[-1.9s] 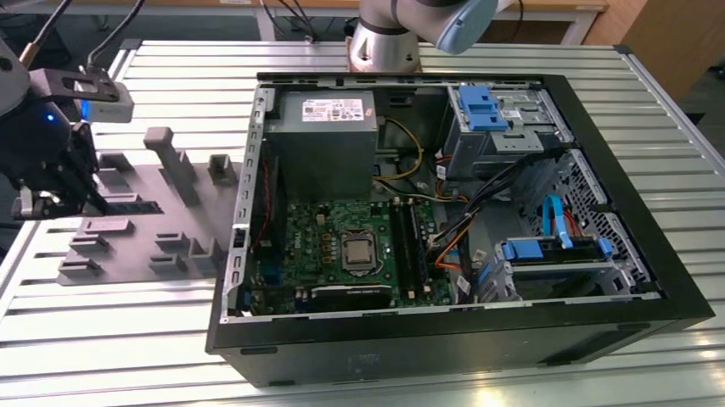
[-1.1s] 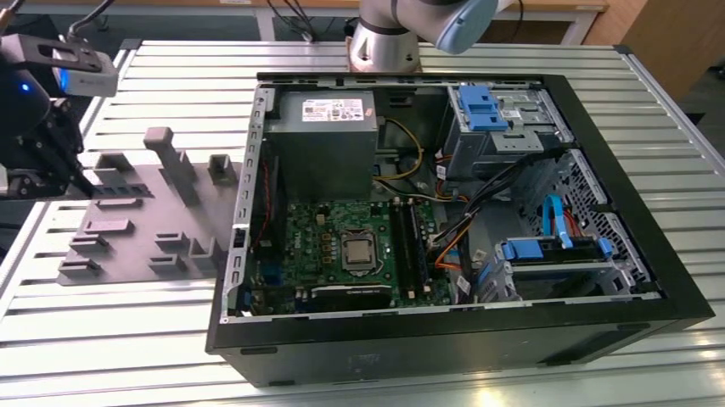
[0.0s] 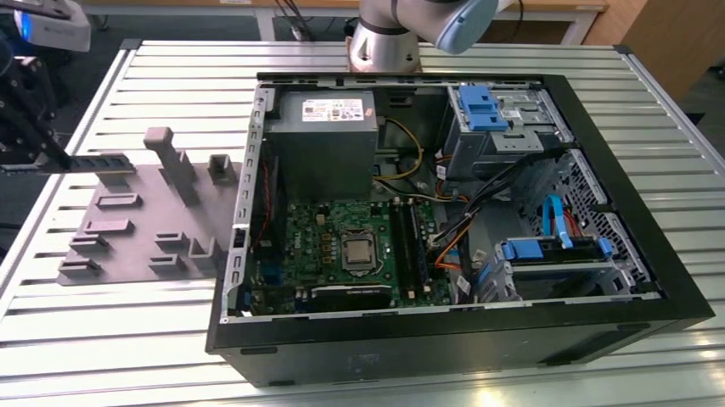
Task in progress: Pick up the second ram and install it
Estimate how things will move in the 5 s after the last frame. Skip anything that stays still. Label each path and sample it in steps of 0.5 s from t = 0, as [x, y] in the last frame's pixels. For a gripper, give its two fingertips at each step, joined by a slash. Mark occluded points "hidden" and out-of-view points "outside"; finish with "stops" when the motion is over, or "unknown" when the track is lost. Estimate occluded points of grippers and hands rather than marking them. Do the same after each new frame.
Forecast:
blue RAM stick: [69, 165] [61, 155] [53, 145] [45, 135] [37, 124] [60, 124] [83, 124] [107, 123] [129, 123] [151, 122] [173, 122]
gripper: [60, 168]/[59, 171] [48, 155]/[47, 158] [36, 141]/[35, 144] [26, 129]/[24, 132] [27, 129]/[26, 132] [48, 129]/[46, 132] [73, 128]/[72, 131] [98, 128]/[97, 131] [122, 128]/[121, 131] [146, 127]/[145, 130] [167, 127]/[166, 130]

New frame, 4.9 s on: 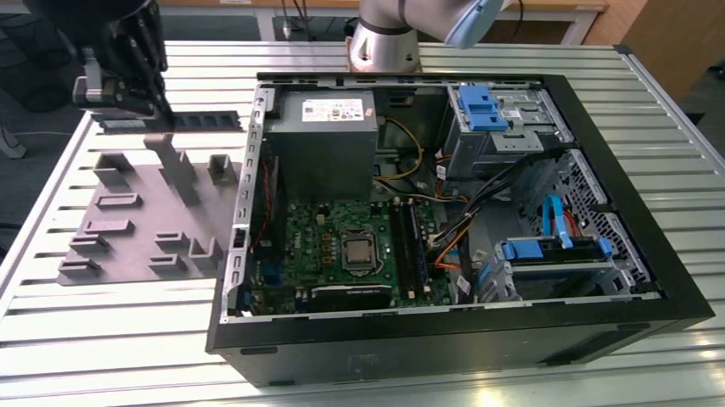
blue RAM stick: [169, 122] [189, 122] [209, 121] [229, 121] [247, 121] [265, 120] [283, 120] [301, 120] [322, 119] [345, 119] [368, 119]
gripper: [163, 127]/[162, 130] [183, 127]/[182, 129] [203, 126]/[203, 129] [223, 126]/[222, 129] [241, 125]/[241, 128] [258, 125]/[258, 128] [276, 125]/[275, 128] [293, 124]/[293, 127] [314, 124]/[314, 127] [337, 124]/[337, 126] [359, 123]/[359, 126]

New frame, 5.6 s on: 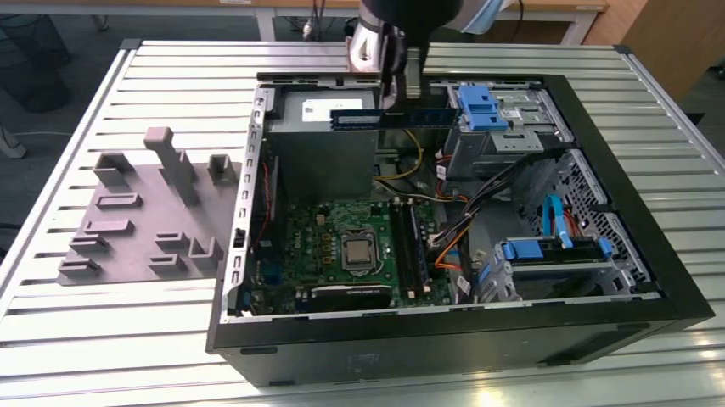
blue RAM stick: [394, 119] [418, 118] [430, 118] [436, 118] stops
gripper: [385, 123]/[386, 126] [407, 122]/[408, 125] [423, 122]/[424, 125] stops

